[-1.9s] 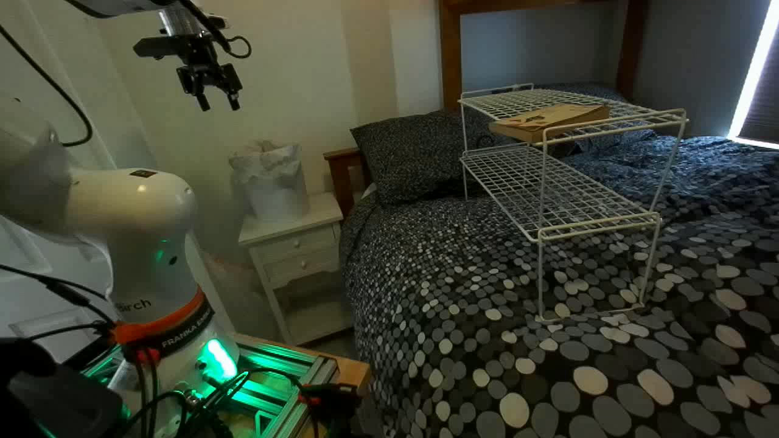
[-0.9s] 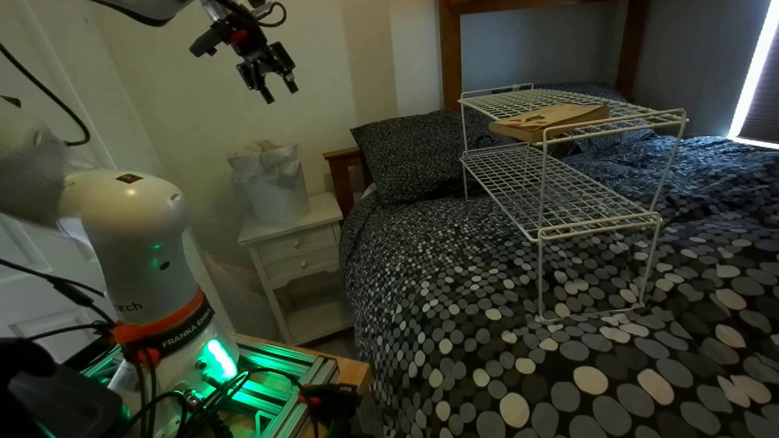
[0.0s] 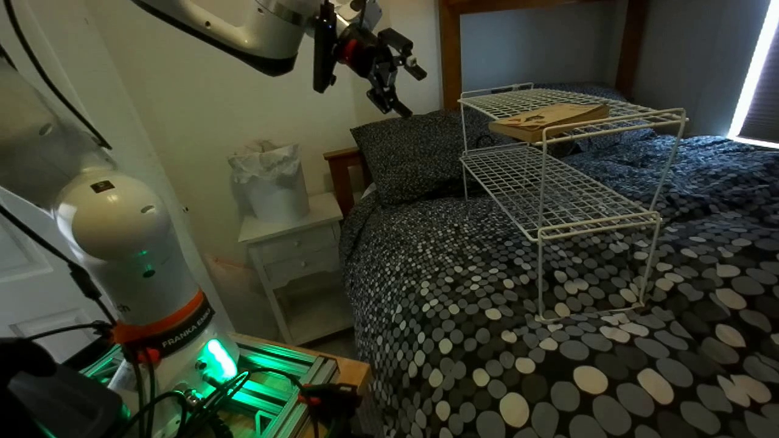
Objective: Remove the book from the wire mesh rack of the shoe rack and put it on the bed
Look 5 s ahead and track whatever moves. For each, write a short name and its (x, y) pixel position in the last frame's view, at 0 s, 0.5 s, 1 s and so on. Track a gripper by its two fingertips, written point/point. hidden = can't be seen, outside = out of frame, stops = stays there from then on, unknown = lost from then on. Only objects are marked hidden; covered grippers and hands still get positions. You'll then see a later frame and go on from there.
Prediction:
gripper: (424, 77)/(411, 114) (455, 88)/(444, 129) (460, 84)/(450, 126) (483, 95)/(473, 137) (496, 106)/(486, 145) (507, 108)/(499, 140) (511, 116)/(507, 133) (507, 107)/(504, 125) (494, 90)/(493, 122) (495, 99)/(493, 133) (502, 107)/(500, 135)

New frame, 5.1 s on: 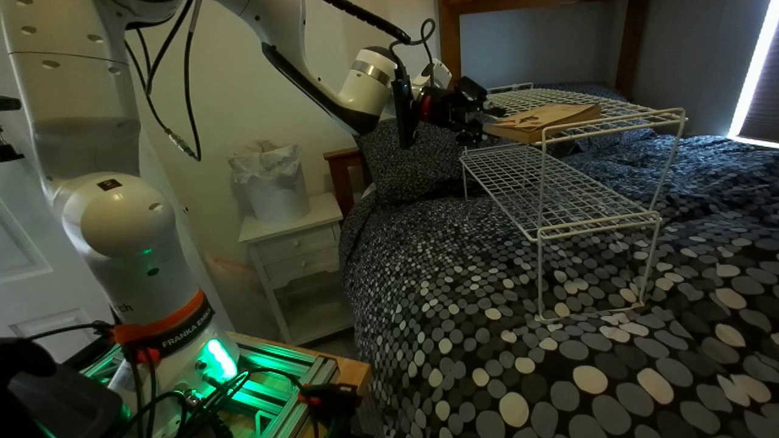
tan paperback book: (542, 122) (542, 116) (514, 89) (457, 72) (420, 80) (408, 92) (412, 115) (418, 166) (416, 190) (412, 195) (412, 204)
gripper: (503, 111)/(502, 132) (504, 117)/(503, 126) (487, 89)/(486, 97) (430, 70)/(429, 78) (394, 84)/(394, 91) (393, 102)/(393, 108) (398, 111)/(398, 118) (406, 175)/(405, 181) (401, 196)/(401, 201) (402, 196)/(401, 201) (397, 206)/(397, 211)

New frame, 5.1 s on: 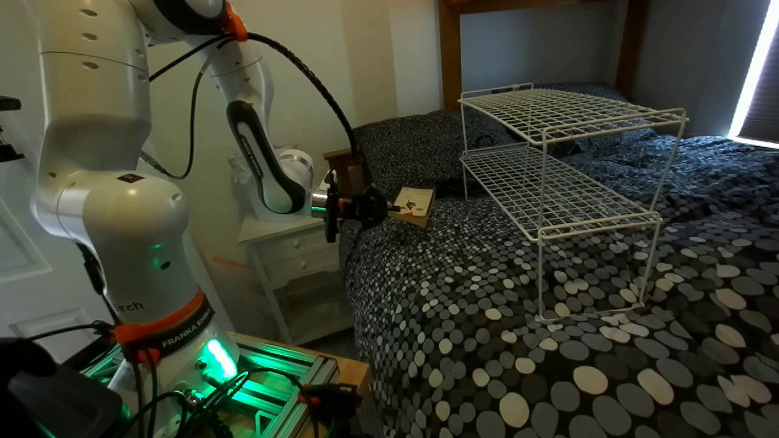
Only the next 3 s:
tan paperback book: (413, 207) (415, 215) (418, 224) stops
gripper: (399, 209)/(398, 214) (404, 217)/(403, 221) (408, 228)/(407, 232) (410, 233)/(405, 245) (395, 222)/(379, 242) (368, 218)/(344, 232) (351, 220)/(324, 227)

